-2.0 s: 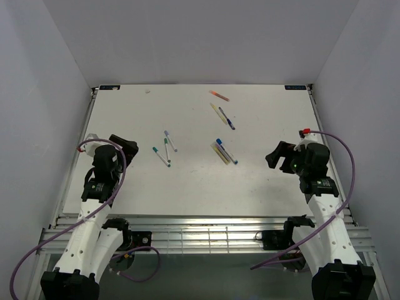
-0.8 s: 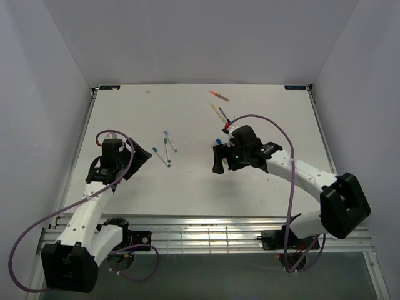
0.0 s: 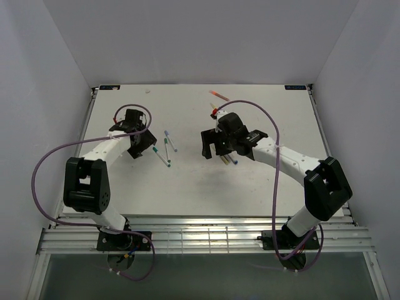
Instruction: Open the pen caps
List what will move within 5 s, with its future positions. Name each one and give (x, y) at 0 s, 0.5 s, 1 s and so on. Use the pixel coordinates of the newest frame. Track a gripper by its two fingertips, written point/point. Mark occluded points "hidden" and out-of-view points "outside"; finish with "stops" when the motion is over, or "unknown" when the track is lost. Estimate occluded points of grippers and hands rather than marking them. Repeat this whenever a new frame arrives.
white marker with teal end: (162, 158) (162, 158) (161, 159) (161, 161) (161, 163) (167, 167) (172, 168) (171, 163) (177, 168) (179, 175) (179, 166)
teal pen cap: (155, 149) (155, 149) (153, 152) (154, 152) (156, 151) (162, 155) (165, 156) hidden (169, 157) (168, 164) (169, 154)
robot's left gripper: (141, 154)/(153, 145) (146, 153)/(158, 145) (149, 154)/(155, 150) (150, 154)/(150, 153) (156, 150)/(157, 149) (165, 155)/(165, 154) (166, 154)/(166, 153) (162, 151)/(163, 150) (160, 145)/(161, 145) (157, 144)/(163, 140) (164, 156)/(171, 150)
robot's right gripper: (203, 153)/(220, 148) (210, 154)/(228, 149) (215, 155)/(233, 150) (215, 156)/(233, 151) (188, 168)/(202, 161) (165, 170)/(176, 164) (168, 167)/(168, 167) (167, 164)/(168, 164) (176, 172)/(177, 171) (174, 175)/(175, 175) (173, 164)/(175, 164)

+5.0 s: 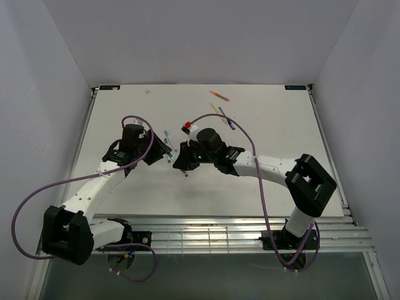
white marker with teal end: (179, 166) (177, 165) (179, 167) (179, 167) (178, 167) (177, 166) (178, 165) (180, 166) (182, 168) (190, 169) (193, 171)
teal pen cap: (169, 154) (169, 155) (170, 156) (170, 156) (170, 156) (169, 155) (171, 154) (172, 154) (175, 156) (175, 152) (171, 144)
robot's left gripper: (163, 156)/(171, 149) (170, 156)/(173, 153) (167, 156)/(172, 152) (167, 156)/(172, 152) (168, 155)/(172, 152) (169, 153)/(171, 151) (170, 152)/(171, 150) (173, 149)/(175, 148) (174, 151)/(175, 150) (178, 150)/(179, 149) (172, 139)/(173, 138)
robot's right gripper: (174, 165)/(175, 164) (172, 163)/(173, 162) (173, 165)/(174, 165) (173, 166)/(174, 165) (173, 166)/(174, 166) (171, 165)/(173, 165) (174, 164)/(175, 163) (174, 165)/(175, 164) (177, 166)/(179, 165) (184, 168)/(185, 167) (187, 171)/(188, 170)

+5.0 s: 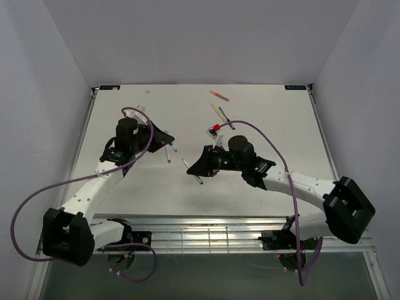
white marker with teal end: (193, 171) (219, 179) (219, 184) (216, 183) stops
teal pen cap: (171, 144) (182, 177) (187, 191) stops
robot's left gripper: (172, 139)/(173, 138) (185, 174)/(186, 174) (189, 190)/(191, 190) (188, 189)/(191, 188) (187, 187)/(193, 187) (180, 184)/(188, 184) (185, 157)/(196, 155) (186, 152)/(199, 151) (188, 154)/(200, 153) (189, 156)/(201, 155) (189, 158)/(201, 157)
robot's right gripper: (187, 171)/(188, 170) (215, 178)/(217, 178) (217, 184)/(219, 184) (214, 181)/(217, 181) (212, 180)/(218, 180) (214, 181)/(224, 180) (225, 149)/(239, 149) (230, 147)/(240, 146) (228, 151)/(235, 149) (229, 153)/(234, 152) (229, 153)/(233, 152)

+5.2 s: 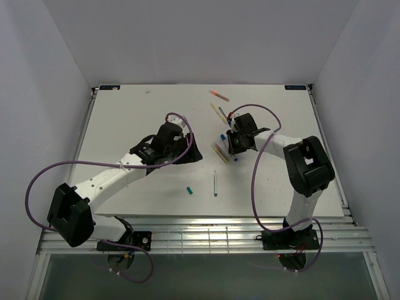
thick white marker with blue end: (230, 149) (229, 147) (219, 152) (213, 162) (211, 163) (210, 163) (210, 165) (210, 166) (210, 165) (214, 168) (223, 172)
blue marker cap: (223, 137) (222, 134) (212, 136) (205, 147) (203, 148) (203, 148) (202, 150) hidden hidden hidden hidden
robot's left gripper: (190, 158)/(202, 157) (192, 156)/(203, 154) (202, 150)/(213, 146) (200, 149)/(211, 144) (202, 146)/(207, 143) (203, 147)/(207, 145) (204, 147)/(206, 146) (203, 150)/(206, 149) (204, 146)/(207, 144) (198, 147)/(200, 146) (187, 140)/(189, 139)
robot's right gripper: (230, 151)/(232, 151) (232, 141)/(234, 140) (217, 158)/(219, 157) (212, 165)/(214, 164) (211, 166)/(213, 165) (210, 166)/(212, 165) (209, 166)/(211, 166) (204, 163)/(206, 162) (208, 159)/(210, 158) (199, 163)/(200, 162) (201, 166)/(204, 165)

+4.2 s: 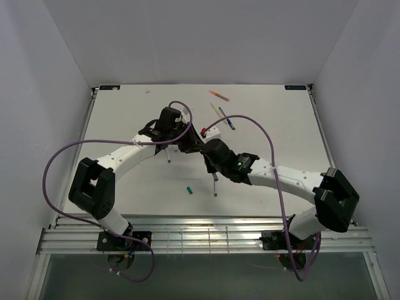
thick white marker with blue end: (210, 166) (218, 170) (227, 174) (228, 180) (227, 186) stops
blue marker cap: hidden hidden (180, 144) (177, 164) (179, 189) (181, 189) (183, 190) stops
robot's left gripper: (203, 148)/(206, 147) (198, 147)/(200, 146) (182, 139)/(184, 137) (173, 173)/(176, 171) (179, 188)/(182, 187) (181, 190)/(183, 189) (182, 191)/(186, 190) (182, 191)/(187, 189) (179, 192)/(186, 189) (178, 185)/(188, 183) (179, 178)/(188, 176)
robot's right gripper: (207, 162)/(209, 161) (199, 163)/(200, 163) (216, 171)/(218, 170) (224, 178)/(226, 177) (223, 181)/(225, 180) (223, 182)/(225, 182) (222, 181)/(224, 181) (220, 181)/(224, 180) (220, 179)/(227, 178) (227, 146)/(234, 145) (222, 151)/(228, 149)

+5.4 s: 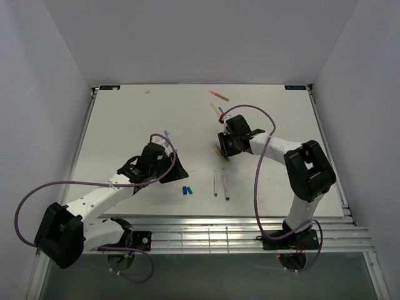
purple highlighter pen: (223, 152) (223, 151) (225, 149) (224, 149) (224, 149) (223, 149) (223, 148) (225, 143) (214, 158) (205, 169) (205, 168)
robot's left gripper: (178, 177)/(188, 175) (178, 177)/(188, 175) (178, 177)/(188, 175) (178, 177)/(188, 175) (179, 177)/(188, 175) (179, 177)/(189, 175) (180, 177)/(189, 174) (185, 164)/(195, 161) (195, 157)/(202, 153) (194, 163)/(201, 158) (196, 160)/(201, 156)
robot's right gripper: (222, 154)/(227, 153) (222, 154)/(226, 152) (223, 152)/(227, 151) (219, 154)/(227, 152) (222, 148)/(229, 147) (223, 152)/(228, 151) (223, 151)/(225, 151) (228, 144)/(229, 144) (209, 166)/(209, 166) (204, 168)/(205, 168) (203, 167)/(203, 167)

